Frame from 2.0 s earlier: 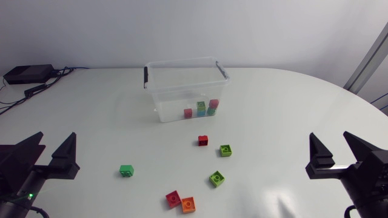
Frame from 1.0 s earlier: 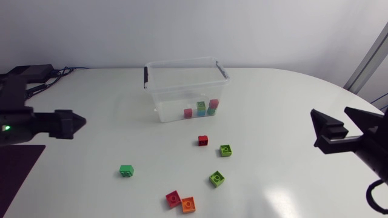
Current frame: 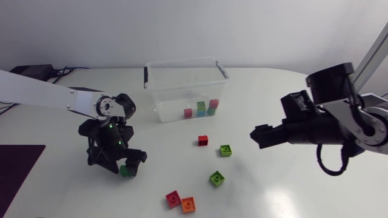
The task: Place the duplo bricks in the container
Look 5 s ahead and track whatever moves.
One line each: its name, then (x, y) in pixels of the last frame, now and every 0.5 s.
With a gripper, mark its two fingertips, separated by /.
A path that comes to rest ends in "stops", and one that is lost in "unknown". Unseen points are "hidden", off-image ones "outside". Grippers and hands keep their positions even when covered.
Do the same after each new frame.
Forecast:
green duplo brick: (127, 171) (127, 170) (135, 95) (165, 84) (177, 96) (179, 99) stops
lime green duplo brick: (226, 150) (226, 150) (225, 152) (229, 118) (223, 75) (204, 89) (190, 101) (187, 101) stops
red duplo brick: (173, 199) (173, 199) (173, 199) (173, 199) (173, 199) (173, 199) (173, 199) (172, 191) (169, 178) (167, 109) (174, 77)
robot's left gripper: (116, 176)/(135, 179) (124, 173)/(132, 175) (134, 99)/(143, 100) (166, 73)/(174, 73) (150, 51)/(176, 54) (149, 132)/(168, 151) (160, 182)/(169, 211) (165, 195)/outside (167, 189)/(170, 198) (163, 104)/(169, 110) (169, 69)/(178, 72)
robot's right gripper: (249, 137)/(274, 132) (222, 151)/(241, 145) (216, 153)/(228, 149) (224, 123)/(232, 121) (217, 65)/(226, 64) (202, 68)/(213, 66) (211, 78)/(235, 72) (215, 161)/(237, 144) (210, 184)/(229, 167) (212, 185)/(219, 177) (219, 143)/(226, 138)

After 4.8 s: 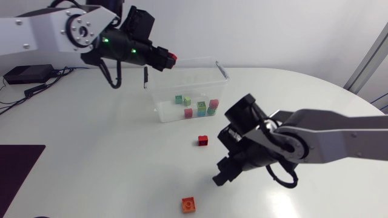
red duplo brick: (170, 59) (181, 104) (182, 105) stops
lime green duplo brick: hidden hidden hidden (206, 94) (197, 102) (197, 102) (197, 102) (197, 102) hidden hidden hidden
orange duplo brick: (188, 205) (188, 205) (188, 205) (188, 205) (188, 205) (188, 205) hidden (171, 130) (166, 98) (168, 86) (175, 101)
red duplo brick: (203, 140) (203, 140) (203, 140) (203, 140) (203, 140) hidden hidden hidden (202, 141) (205, 122) (208, 90)
robot's left gripper: (168, 64)/(175, 67) (158, 69)/(176, 74) (156, 99)/(176, 116) (168, 168)/(177, 200) (176, 189)/outside (179, 192)/outside (183, 201)/(186, 215) (179, 165)/(182, 175) (161, 102)/(167, 108) (161, 61)/(168, 64) (164, 77)/(178, 81)
robot's right gripper: (221, 169)/(228, 163) (215, 99)/(224, 96) (205, 66)/(213, 63) (199, 79)/(215, 74) (209, 101)/(231, 90) (222, 153)/(243, 136) (219, 160)/(240, 143) (206, 152)/(226, 141) (193, 145)/(210, 137) (202, 145)/(210, 141) (218, 106)/(228, 102)

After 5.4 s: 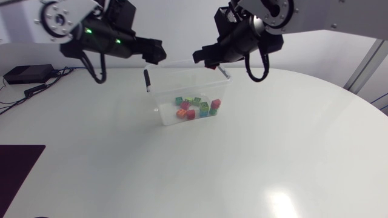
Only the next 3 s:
red duplo brick: (211, 64) (195, 73) (194, 101) (194, 104) stops
robot's left gripper: (144, 57)/(168, 62) (97, 66)/(127, 75) (62, 94)/(95, 106) (25, 105)/(65, 117) (15, 116)/(58, 126) (28, 123)/(69, 130) (47, 133)/(82, 136)
robot's right gripper: (206, 65)/(217, 62) (191, 74)/(202, 71) (209, 72)/(233, 66) (273, 86)/(308, 78) (321, 105)/(364, 98) (319, 122)/(360, 118) (308, 132)/(344, 132)

